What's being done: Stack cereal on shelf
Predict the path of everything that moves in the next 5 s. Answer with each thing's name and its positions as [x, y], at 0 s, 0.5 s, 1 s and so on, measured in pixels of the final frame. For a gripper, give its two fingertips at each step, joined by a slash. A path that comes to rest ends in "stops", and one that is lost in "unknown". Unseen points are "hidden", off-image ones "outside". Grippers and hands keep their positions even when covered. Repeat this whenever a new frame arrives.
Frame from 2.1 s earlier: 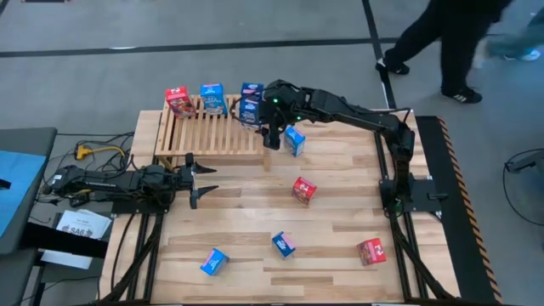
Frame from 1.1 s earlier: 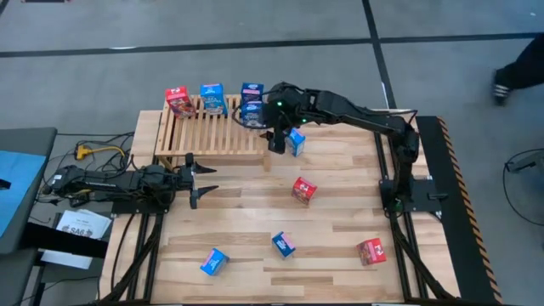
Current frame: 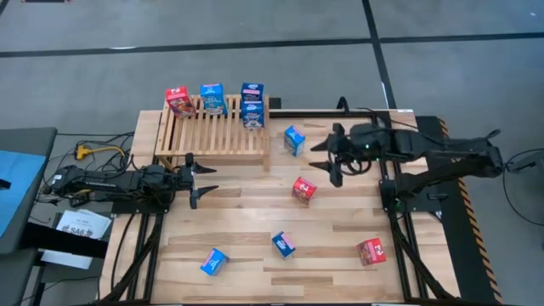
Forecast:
red cereal box: [303, 190] [303, 190] [303, 190] [303, 190] [303, 190] [303, 190] [303, 190] [301, 190] [299, 190] [293, 185] [288, 181]
robot's right gripper: [308, 163]/[310, 149] [308, 176]/[312, 165] [304, 187]/[310, 177] [302, 189]/[309, 179] [302, 189]/[309, 177] [301, 194]/[310, 178] [299, 197]/[309, 181] [299, 194]/[306, 184] [297, 193]/[302, 186] [293, 188]/[297, 181] [286, 182]/[290, 174]

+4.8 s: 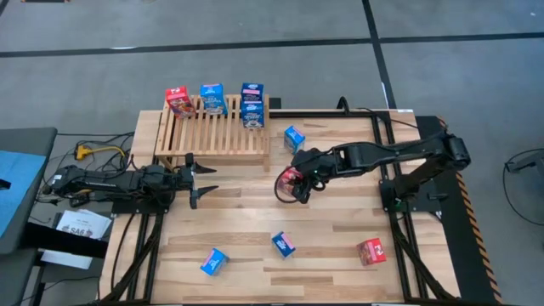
red cereal box: [289, 181] [287, 179] [286, 177] [279, 177] [270, 176] [262, 174] [260, 172] [257, 183] [255, 190] stops
robot's left gripper: [217, 171]/[219, 185] [217, 171]/[219, 185] [217, 171]/[219, 187] [218, 172]/[218, 194] [217, 169]/[219, 190] [216, 164]/[216, 182] [213, 161]/[208, 182] [232, 173]/[228, 194] [243, 181]/[238, 202] [250, 180]/[245, 201] [258, 182]/[255, 198]
robot's right gripper: [288, 183]/[292, 175] [286, 182]/[290, 174] [286, 180]/[290, 172] [277, 179]/[281, 171] [271, 180]/[273, 170] [266, 177]/[268, 167] [265, 172]/[266, 162] [259, 185]/[260, 175] [257, 192]/[258, 183] stops

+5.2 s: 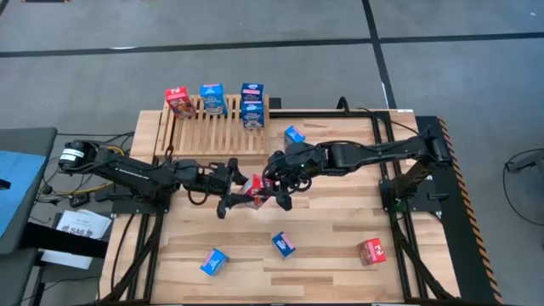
red cereal box: [257, 192] [258, 192] [258, 192] [252, 190] [228, 165] [211, 149] [195, 133] [180, 118] [180, 118] [179, 122] [178, 126]
robot's left gripper: [258, 184]/[255, 197] [257, 188]/[255, 197] [257, 188]/[255, 197] [253, 183]/[251, 193] [226, 160]/[226, 171] [200, 137]/[205, 145] [181, 123]/[189, 129] [176, 119]/[185, 124] [177, 119]/[185, 123] [177, 120]/[186, 124] [172, 119]/[186, 124]
robot's right gripper: [258, 194]/[258, 185] [257, 194]/[258, 185] [257, 195]/[258, 184] [264, 194]/[264, 177] [283, 198]/[279, 178] [285, 217]/[280, 197] stops

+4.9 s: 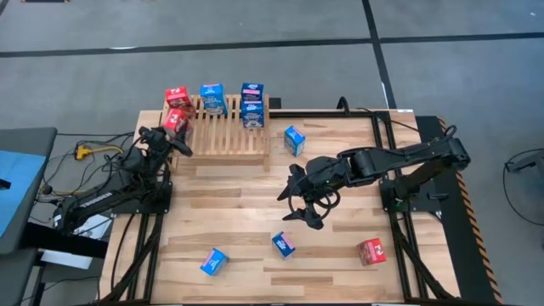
robot's left gripper: [173, 119]/[186, 124] [171, 115]/[185, 122] [156, 106]/[171, 112] [170, 117]/[178, 130] [182, 133]/[190, 144] [185, 136]/[194, 144] [179, 132]/[190, 138] [175, 130]/[187, 135] [170, 126]/[181, 131] [156, 118]/[165, 121] [157, 117]/[170, 119]

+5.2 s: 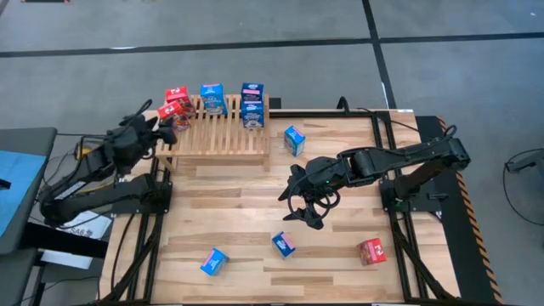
robot's left gripper: [158, 116]/[172, 118] [155, 115]/[170, 116] [151, 108]/[166, 109] [142, 112]/[159, 112] [144, 114]/[161, 113] [138, 109]/[155, 110] [142, 118]/[159, 118] [147, 117]/[165, 117] [151, 114]/[168, 114] [142, 107]/[159, 107] [167, 115]/[182, 121]

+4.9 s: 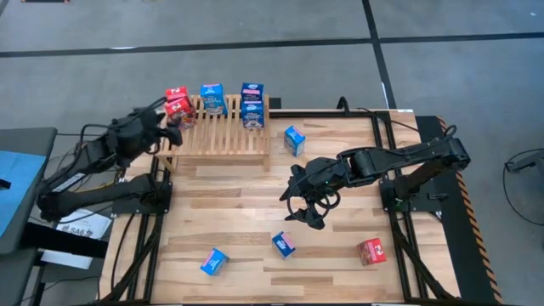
robot's left gripper: [166, 113]/[181, 118] [164, 117]/[179, 122] [157, 116]/[173, 120] [161, 119]/[176, 123] [160, 117]/[176, 120] [155, 114]/[172, 117] [155, 115]/[172, 119] [165, 116]/[181, 121] [181, 117]/[192, 125] [181, 123]/[193, 130] [186, 123]/[199, 129]
robot's right gripper: [285, 221]/[280, 201] [285, 221]/[280, 201] [285, 221]/[280, 201] [286, 221]/[282, 201] [286, 221]/[281, 201] [286, 221]/[281, 201] [286, 221]/[281, 201] [286, 221]/[281, 201] [282, 210]/[280, 192] [280, 200]/[281, 183] [280, 201]/[281, 184]

